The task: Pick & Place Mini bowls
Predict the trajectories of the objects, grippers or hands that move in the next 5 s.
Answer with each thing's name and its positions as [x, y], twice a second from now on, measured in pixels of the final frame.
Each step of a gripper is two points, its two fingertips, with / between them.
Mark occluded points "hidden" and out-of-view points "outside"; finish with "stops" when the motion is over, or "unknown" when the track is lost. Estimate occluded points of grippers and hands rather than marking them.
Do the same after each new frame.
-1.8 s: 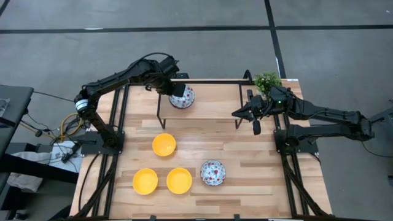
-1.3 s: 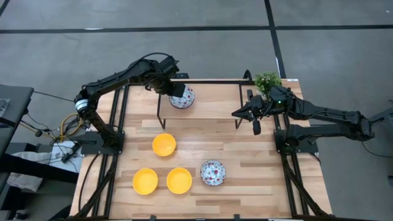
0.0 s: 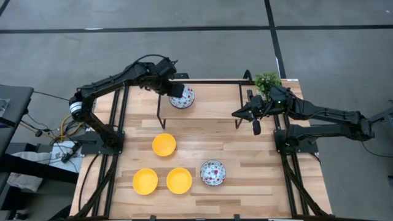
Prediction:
robot's left gripper: [171, 92]/[174, 93] [172, 89]/[174, 89] [174, 91]/[176, 91] [168, 102]/[169, 102] [156, 118]/[157, 118] [148, 119]/[148, 119] [149, 128]/[149, 128] [150, 129]/[150, 130] stops
robot's right gripper: [231, 115]/[231, 115] [231, 115]/[231, 115] [232, 114]/[232, 114] [233, 121]/[233, 121] [231, 142]/[231, 142] [221, 153]/[221, 153] [221, 167]/[221, 165] [223, 176]/[225, 174] [223, 173]/[230, 169] [220, 169]/[226, 167] [219, 169]/[225, 167]

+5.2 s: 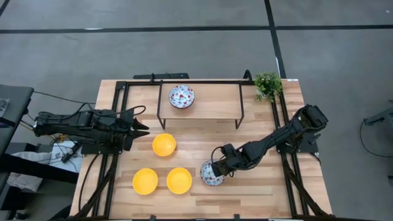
red floral bowl: [213, 173] [211, 174] [211, 174] [201, 161] [189, 135] [188, 110] [186, 98] [188, 88] [186, 83] [182, 83] [178, 84]
robot's left gripper: [150, 129]/[150, 133] [150, 129]/[150, 133] [150, 129]/[150, 133] [150, 133]/[150, 136] [159, 132]/[157, 137] [166, 117]/[165, 123] [165, 105]/[166, 111] [170, 91]/[173, 98] [166, 82]/[171, 87] [167, 81]/[171, 87] [170, 80]/[173, 84]
robot's right gripper: [220, 169]/[225, 167] [218, 170]/[220, 169] [219, 170]/[219, 169] [208, 155]/[208, 154] [198, 123]/[198, 123] [200, 97]/[200, 97] [198, 90]/[198, 90] [203, 81]/[203, 81] [196, 77]/[196, 77] [192, 78]/[192, 78] [188, 81]/[188, 81]

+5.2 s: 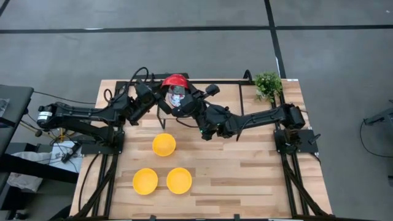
red floral bowl: [175, 84] [173, 83] [173, 85] [174, 85] [173, 83] [167, 81] [172, 86] [176, 90] [178, 90] stops
robot's left gripper: [169, 79]/[170, 80] [168, 79]/[169, 80] [168, 79]/[169, 80] [168, 79]/[169, 80] [168, 78]/[168, 79] [159, 76]/[160, 76] [167, 83]/[167, 83] [176, 88]/[176, 88] [172, 85]/[172, 85] [172, 92]/[173, 92] [171, 92]/[172, 92]
robot's right gripper: [185, 84]/[185, 84] [181, 84]/[183, 82] [182, 88]/[184, 86] [185, 87]/[187, 85] [184, 87]/[190, 82] [190, 89]/[197, 82] [222, 80]/[230, 74] [242, 83]/[246, 79] [256, 93]/[257, 92] [247, 116]/[247, 116] [242, 121]/[242, 121]

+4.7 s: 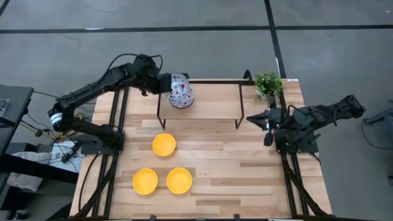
red floral bowl: [177, 87] [178, 87] [178, 87] [179, 88] [179, 90] [179, 92] [179, 92] [179, 92] [180, 92] stops
robot's left gripper: [171, 90]/[172, 90] [173, 92]/[173, 92] [168, 89]/[169, 89] [171, 94]/[171, 93] [171, 94]/[172, 94] [169, 97]/[170, 97] [169, 97]/[170, 97] [170, 95]/[171, 95] [173, 98]/[174, 98] [173, 97]/[175, 97] [170, 95]/[174, 95]
robot's right gripper: [246, 119]/[246, 118] [242, 117]/[242, 117] [242, 114]/[242, 114] [242, 114]/[242, 114] [242, 114]/[242, 114] [242, 114]/[242, 114] [242, 114]/[242, 114] [242, 114]/[242, 114] [242, 114]/[242, 114] [242, 111]/[242, 111] [242, 110]/[242, 110]

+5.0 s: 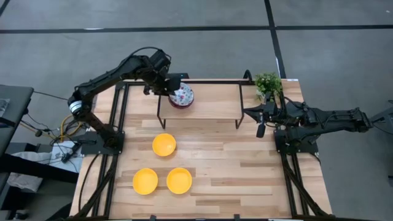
robot's left gripper: [170, 95]/[174, 95] [168, 92]/[172, 91] [172, 90]/[175, 89] [172, 91]/[174, 91] [171, 86]/[174, 86] [190, 88]/[192, 88] [192, 89]/[194, 89] [192, 90]/[194, 90] [191, 91]/[194, 92] [191, 89]/[193, 89] [172, 106]/[174, 106]

